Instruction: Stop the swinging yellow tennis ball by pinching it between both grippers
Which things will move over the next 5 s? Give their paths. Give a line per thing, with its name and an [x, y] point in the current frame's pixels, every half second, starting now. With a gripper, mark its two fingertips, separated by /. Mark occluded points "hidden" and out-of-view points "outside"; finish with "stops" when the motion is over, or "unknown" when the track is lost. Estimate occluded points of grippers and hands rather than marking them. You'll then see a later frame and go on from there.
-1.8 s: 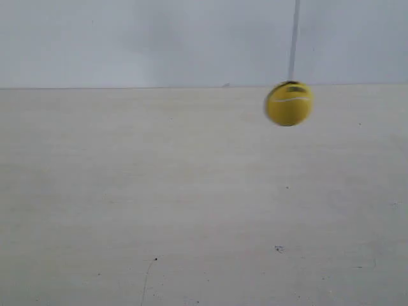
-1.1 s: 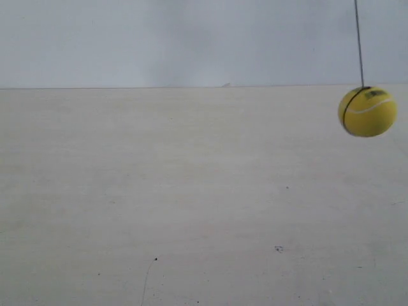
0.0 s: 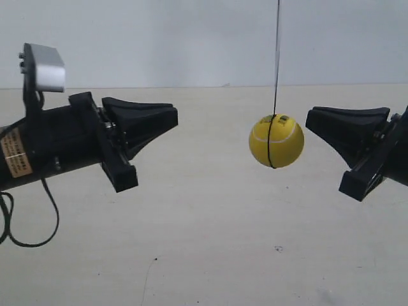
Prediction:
yellow tennis ball: [276, 141] [230, 105] [229, 102] [238, 106] [255, 116] [265, 119] [271, 118] [257, 119] [237, 127] [242, 143] [250, 151]
robot's left gripper: [175, 113]/[177, 115] [196, 117]/[198, 119] [214, 121]/[216, 123] [208, 123]/[210, 125] [214, 128]/[216, 131] [215, 126]/[217, 128] [218, 124]/[220, 127] [217, 125]/[219, 127] [206, 115]/[208, 117] [208, 117]/[210, 119] [224, 142]/[226, 145]
robot's right gripper: [308, 117]/[308, 117] [287, 129]/[287, 129] [277, 133]/[277, 133] [277, 134]/[277, 134] [281, 133]/[281, 133] [289, 130]/[289, 130] [297, 123]/[297, 123] [295, 128]/[295, 128] [290, 129]/[290, 129] [279, 136]/[279, 136] [273, 144]/[273, 144]

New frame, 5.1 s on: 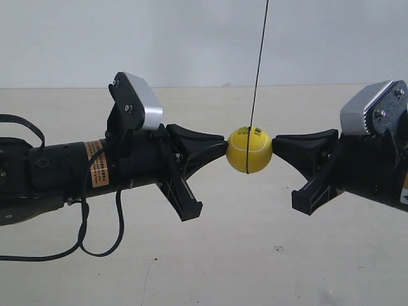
yellow tennis ball: [249, 150] [249, 150] [249, 150] [249, 150] [254, 154] [253, 157] [252, 159] [253, 161] [252, 162] [257, 159] [262, 154]
robot's left gripper: [224, 144]/[226, 146] [224, 144]/[226, 146] [224, 144]/[226, 147] [224, 145]/[226, 147] [216, 146]/[218, 148] [217, 139]/[219, 141] [219, 145]/[221, 147] [231, 164]/[233, 167] [227, 153]/[229, 155] [201, 131]/[203, 134] [150, 103]/[153, 106]
robot's right gripper: [273, 144]/[273, 144] [273, 145]/[273, 145] [273, 146]/[273, 146] [273, 146]/[273, 146] [280, 144]/[280, 144] [281, 144]/[281, 144] [278, 148]/[278, 148] [277, 150]/[277, 150] [277, 150]/[277, 150] [294, 132]/[294, 132] [383, 94]/[383, 94]

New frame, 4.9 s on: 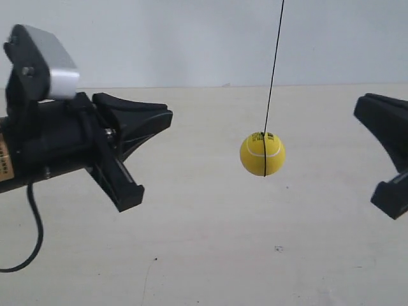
yellow tennis ball: [262, 154] [263, 157] [265, 154] [266, 154] [265, 155] [256, 158] [262, 160] [261, 156] [263, 158] [265, 162] [267, 164]
robot's left gripper: [164, 111]/[166, 113] outside/[3, 70] outside outside outside outside outside outside outside stops
robot's right gripper: [359, 103]/[359, 103] outside outside outside outside outside outside outside outside outside outside

